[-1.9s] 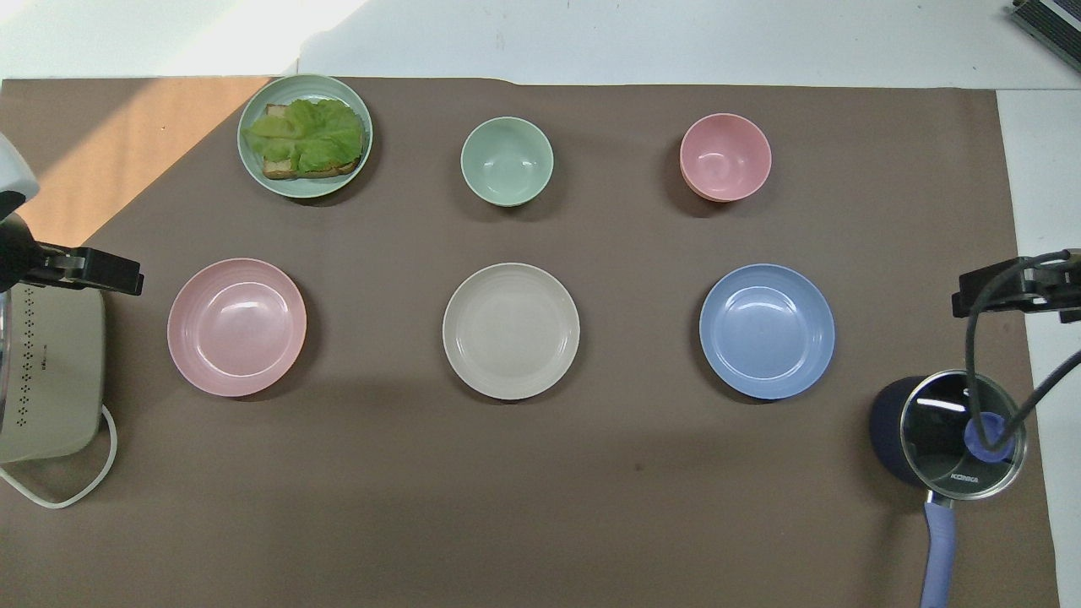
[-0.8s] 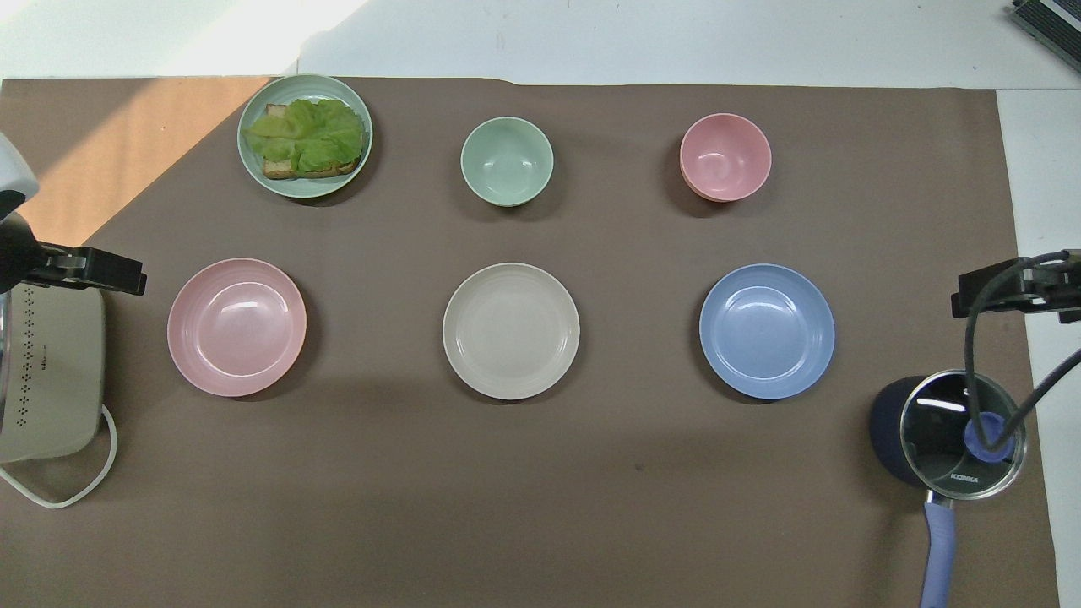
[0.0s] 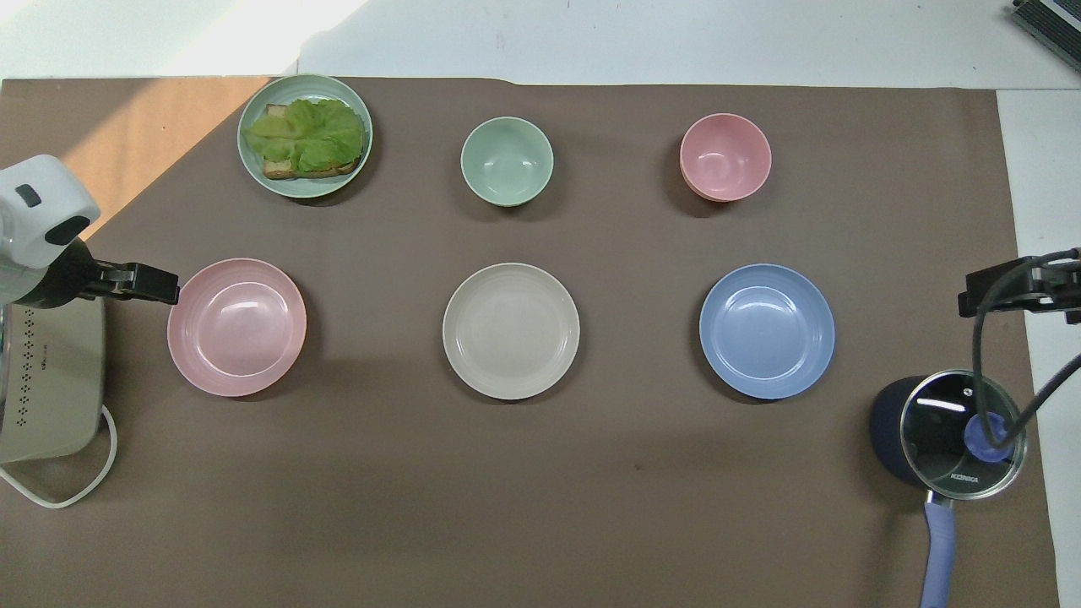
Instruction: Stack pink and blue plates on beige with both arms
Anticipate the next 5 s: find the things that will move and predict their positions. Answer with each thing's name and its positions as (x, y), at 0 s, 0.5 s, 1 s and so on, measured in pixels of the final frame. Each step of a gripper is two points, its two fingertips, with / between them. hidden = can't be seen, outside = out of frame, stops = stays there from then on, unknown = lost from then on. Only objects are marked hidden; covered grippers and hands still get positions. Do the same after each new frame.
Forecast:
pink plate: (237, 328) (237, 328) (237, 328) (237, 328) (237, 328) (248, 329) (261, 326) (276, 319) (361, 313) (484, 310) (506, 326)
robot's left gripper: (172, 292)/(95, 289) (193, 296)/(123, 296) (208, 298)/(145, 301) (215, 324)/(155, 328) (215, 334)/(169, 337) (193, 332)/(186, 333) (185, 333)/(182, 333) (226, 324)/(223, 325) (362, 327)/(359, 328) (423, 328)/(420, 329) (434, 320)/(404, 332)

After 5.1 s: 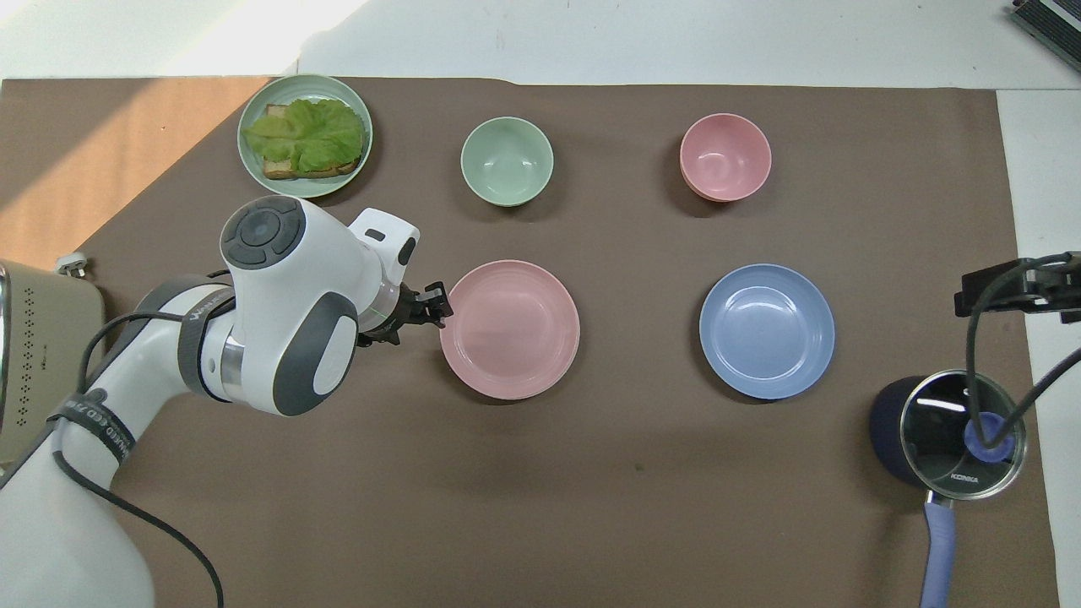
blue plate: (767, 331) (767, 331) (767, 331) (767, 331) (766, 331) (762, 331) (755, 324) (728, 311) (604, 329) (552, 340) (522, 340)
robot's left gripper: (437, 318)/(397, 333) (391, 291)/(334, 314) (270, 275)/(204, 284) (176, 256)/(100, 256) (152, 269)/(67, 265) (143, 278)/(58, 269) (142, 283)/(56, 274) stops
robot's right gripper: (1066, 311)/(964, 304) (1053, 297)/(954, 291) (985, 286)/(908, 286) (915, 306)/(856, 304) (876, 320)/(832, 317) (839, 327)/(814, 326) (819, 327)/(817, 326) (799, 307)/(797, 307) (677, 325)/(674, 325) (606, 340)/(603, 340) (591, 330)/(589, 330)

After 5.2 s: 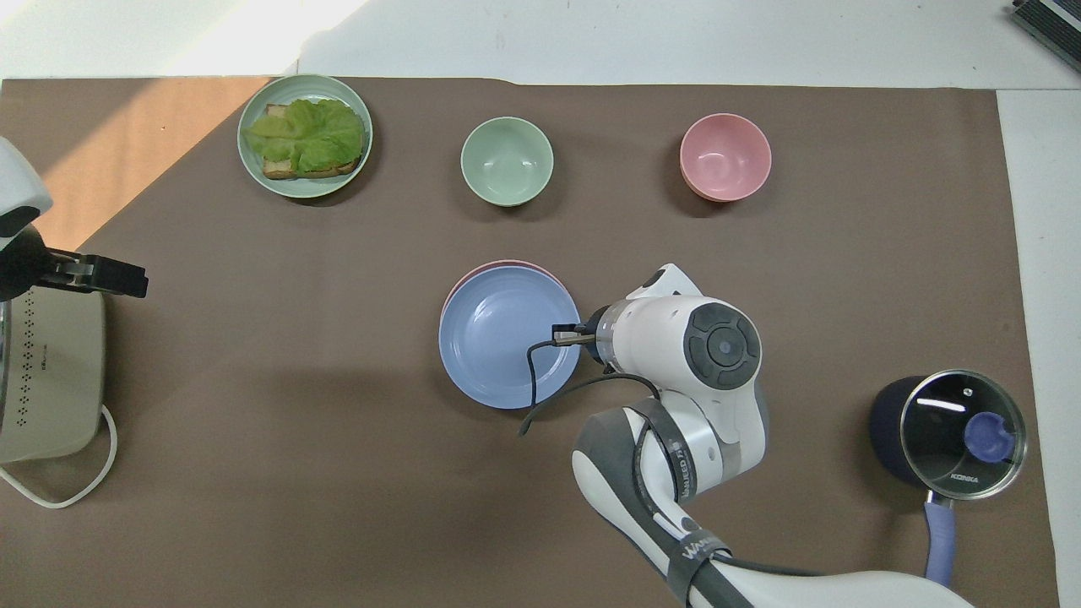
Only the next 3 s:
robot's left gripper: (137, 284)/(51, 275) (115, 297)/(28, 292) (128, 296)/(43, 289) (125, 295)/(39, 289) stops
robot's right gripper: (584, 331)/(581, 331) (583, 322)/(577, 322) (612, 307)/(560, 306) (770, 287)/(700, 280) (981, 279)/(894, 265) (1071, 305)/(969, 290) (1056, 302)/(954, 291)

